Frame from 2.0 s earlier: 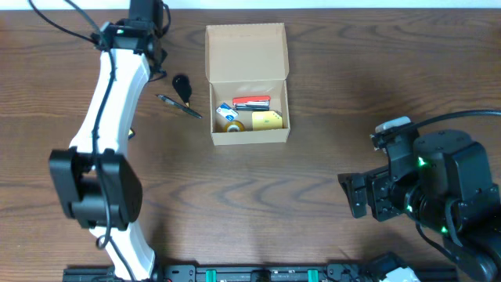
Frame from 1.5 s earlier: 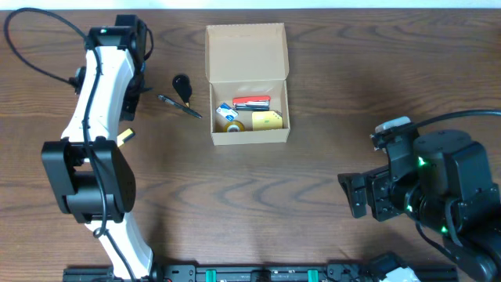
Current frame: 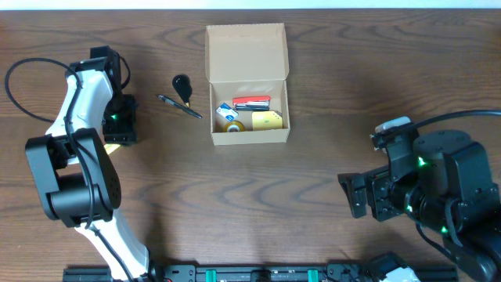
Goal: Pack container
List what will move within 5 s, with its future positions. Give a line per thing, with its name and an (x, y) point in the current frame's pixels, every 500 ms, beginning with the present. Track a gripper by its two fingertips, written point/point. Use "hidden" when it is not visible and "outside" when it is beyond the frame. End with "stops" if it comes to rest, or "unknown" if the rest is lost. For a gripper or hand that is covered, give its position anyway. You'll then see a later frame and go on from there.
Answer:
yellow highlighter: (119, 142) (119, 142) (119, 142) (119, 142) (118, 100) (116, 48) (129, 7) (196, 23) (239, 62) (251, 90) (249, 91)
robot's left gripper: (128, 145)/(129, 122) (128, 149)/(125, 124) (126, 148)/(123, 125) (127, 147)/(124, 131) (128, 140)/(127, 135) (112, 92)/(114, 86) (146, 24)/(152, 22) (189, 32)/(194, 37) (222, 62)/(222, 69) (231, 85)/(230, 92) (231, 88)/(230, 94)

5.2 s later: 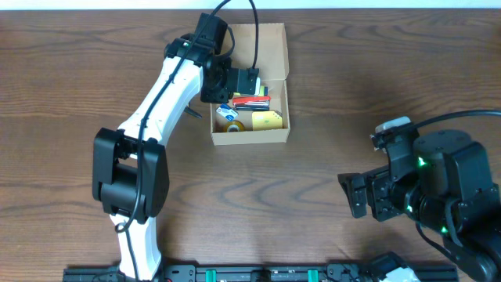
yellow highlighter: (248, 92) (246, 99) (244, 110) stops
robot's left gripper: (231, 87)/(231, 93) (231, 87)/(231, 94) (232, 80)/(232, 95) (233, 49)/(235, 70) (149, 22)/(174, 42) (134, 53)/(161, 54) (156, 65)/(174, 55) (175, 78)/(196, 68) (163, 84)/(194, 72) (158, 87)/(190, 77) (160, 87)/(190, 79)

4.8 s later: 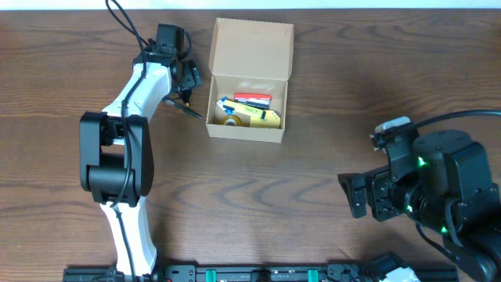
black correction tape dispenser: (182, 88) (182, 88) (182, 88) (178, 84) (180, 77) (196, 71) (213, 66) (240, 69) (267, 87) (269, 104) (271, 111)
robot's left gripper: (159, 87)/(190, 79) (164, 90)/(195, 83) (168, 91)/(193, 86) (174, 89)/(186, 87) (157, 65)/(170, 64) (168, 6)/(182, 10) (218, 54)/(229, 62) (236, 60)/(250, 63) (263, 89)/(276, 90) (264, 104)/(276, 104) (264, 111)/(276, 111)

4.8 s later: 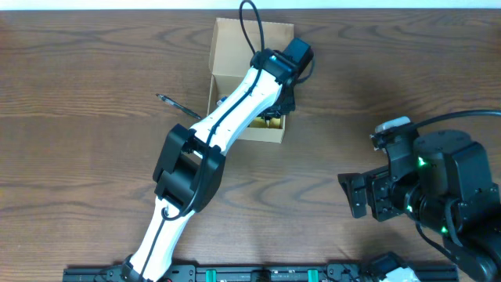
robot's left gripper: (264, 110)/(276, 109) (262, 110)/(279, 109) (261, 109)/(278, 108) (232, 63)/(250, 60) (163, 78)/(188, 67) (148, 86)/(166, 68) (162, 102)/(174, 83) (175, 115)/(186, 98) (180, 114)/(186, 105) (184, 111)/(184, 109) (184, 115)/(185, 114)

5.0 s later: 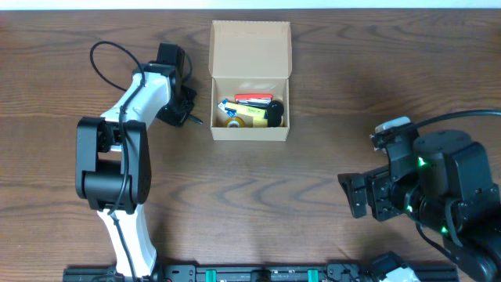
black pen: (181, 110) (180, 78) (214, 68) (245, 74) (252, 80) (253, 85) (253, 99) (255, 111) stops
robot's left gripper: (184, 115)/(185, 114) (179, 82)/(179, 81) (218, 64)/(218, 63) (249, 74)/(249, 73) (259, 87)/(259, 86) (256, 85)/(256, 84) (255, 93)/(257, 73) (262, 68)/(262, 68) (217, 20)/(219, 18) (110, 0)/outside (124, 27)/(125, 27)

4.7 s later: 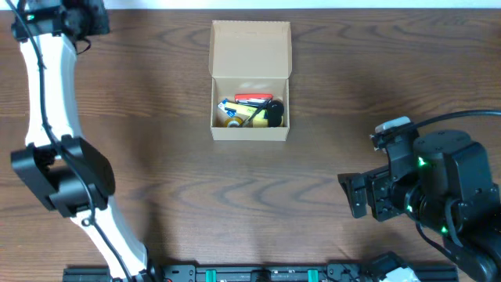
cardboard box with hinged lid: (250, 81) (250, 81) (250, 81) (250, 81) (250, 81) (250, 81) (250, 81) (249, 87) (248, 94) (247, 110) (247, 110)
robot's left gripper: (99, 15)/(100, 15) (141, 25)/(142, 25) (164, 23)/(165, 23) (179, 26)/(180, 26) (186, 26)/(187, 26) (195, 48)/(195, 48) (213, 50)/(213, 50) (221, 51)/(221, 50) (210, 42)/(210, 42) (204, 62)/(205, 62) (206, 72)/(207, 72)
robot's right gripper: (340, 178)/(388, 162) (340, 178)/(388, 162) (338, 161)/(387, 145) (327, 120)/(378, 104) (322, 50)/(322, 50) (320, 54)/(320, 54) (295, 51)/(295, 51) (275, 49)/(275, 49) (274, 52)/(274, 52) (260, 68)/(260, 68) (274, 42)/(274, 42)

